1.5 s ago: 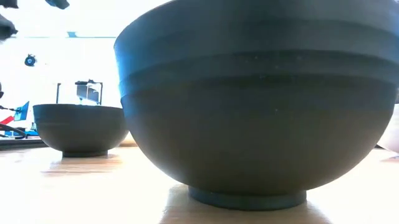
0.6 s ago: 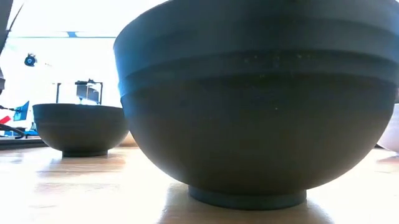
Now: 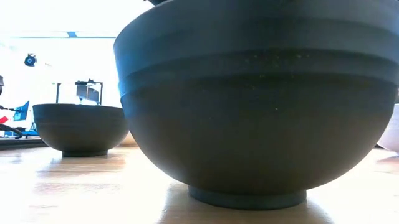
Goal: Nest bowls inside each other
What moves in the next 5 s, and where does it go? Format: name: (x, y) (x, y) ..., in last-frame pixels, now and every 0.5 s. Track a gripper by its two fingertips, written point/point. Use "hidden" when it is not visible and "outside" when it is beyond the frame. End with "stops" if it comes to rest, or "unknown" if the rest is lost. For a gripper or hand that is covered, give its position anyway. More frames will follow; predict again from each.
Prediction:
left gripper: outside outside (170, 57)/(165, 51) (168, 56)/(163, 50) (153, 47)/(151, 41) (138, 42)/(137, 37) (132, 41)/(130, 37) (128, 41)/(127, 37) (126, 42)/(125, 38) stops

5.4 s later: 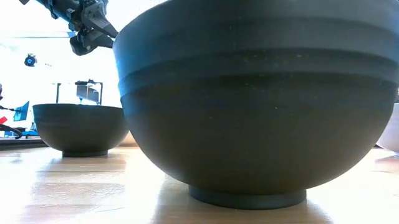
beige bowl: (138, 129) (138, 129) (138, 129) (138, 129) (138, 129) (138, 129) (138, 121) (134, 83) (169, 18) (173, 11) hidden
left gripper: (122, 44)/(122, 39) (121, 47)/(120, 40) (118, 61)/(121, 53) (126, 88)/(135, 82) (139, 109)/(152, 104) (145, 119)/(158, 116) (148, 114)/(153, 112) (148, 73)/(153, 71) outside outside outside

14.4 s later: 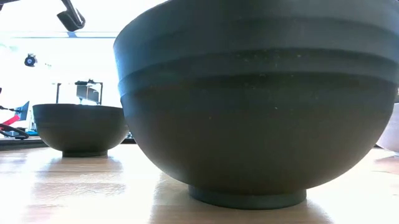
left gripper: outside outside outside outside outside outside outside outside outside (83, 42)/(77, 38) (80, 71)/(81, 69)

